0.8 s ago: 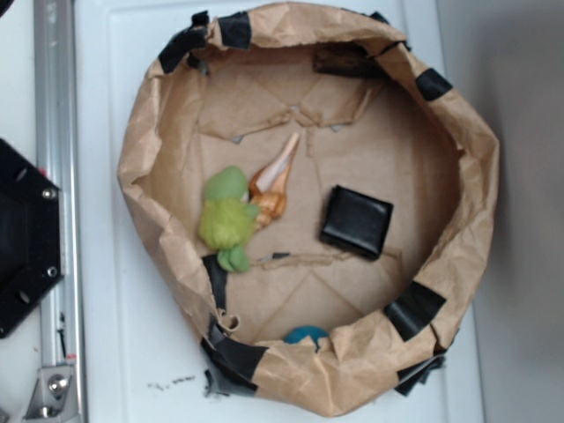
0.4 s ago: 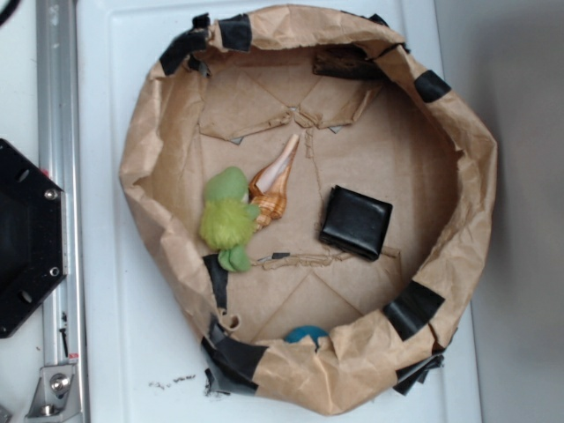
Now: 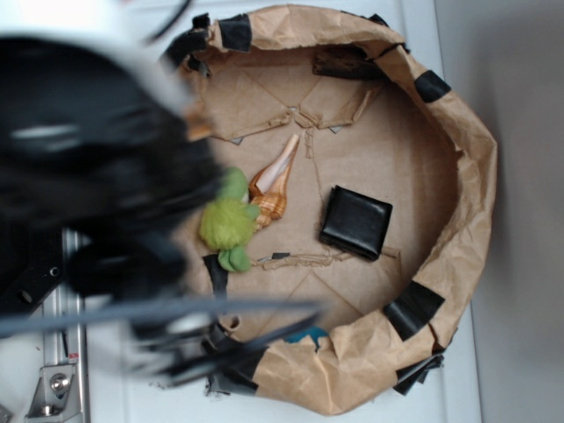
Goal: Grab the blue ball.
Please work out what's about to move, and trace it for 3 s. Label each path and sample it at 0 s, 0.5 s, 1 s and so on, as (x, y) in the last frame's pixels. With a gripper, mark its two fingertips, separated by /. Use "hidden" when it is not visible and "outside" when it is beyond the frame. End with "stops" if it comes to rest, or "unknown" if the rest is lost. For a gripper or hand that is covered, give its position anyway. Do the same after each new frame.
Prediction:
blue ball: (306, 346) (306, 346) (311, 346) (324, 345) (323, 334) (304, 284) (306, 196)
black robot gripper: (93, 278)/(159, 322) (186, 290)/(250, 327) (254, 305)/(316, 334) (286, 324)/(344, 344) (301, 323)/(350, 340) (294, 265)/(327, 292) (297, 170)/(329, 204)

